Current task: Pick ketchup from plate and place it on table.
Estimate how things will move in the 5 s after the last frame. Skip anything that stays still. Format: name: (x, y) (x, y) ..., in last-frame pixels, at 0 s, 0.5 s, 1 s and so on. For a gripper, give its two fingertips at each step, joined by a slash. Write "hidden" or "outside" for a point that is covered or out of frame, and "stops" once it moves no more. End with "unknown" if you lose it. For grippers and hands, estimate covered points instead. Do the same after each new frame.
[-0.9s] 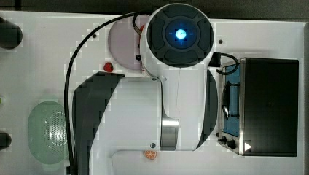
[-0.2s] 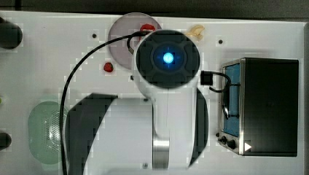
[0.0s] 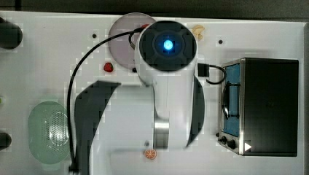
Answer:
red ketchup bottle: (147, 49) (147, 49) (147, 49) hidden hidden hidden hidden (149, 54) (153, 64) (159, 81) (165, 98)
gripper: (168, 93)/(146, 71) (164, 84)/(146, 66) (164, 70)/(144, 57) (160, 65)/(139, 60) (160, 54)/(140, 52) (159, 45)/(139, 44) (155, 42)/(141, 41) (155, 44)/(140, 42) (165, 51)/(147, 48) (179, 76)/(159, 72) (174, 98)/(159, 93)

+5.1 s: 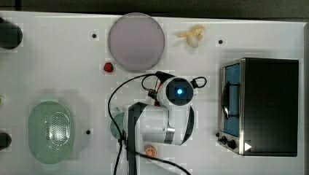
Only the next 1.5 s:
gripper: (173, 101)/(158, 96) (171, 104)/(157, 100) (172, 100)/(152, 94) (177, 90)/(155, 74)

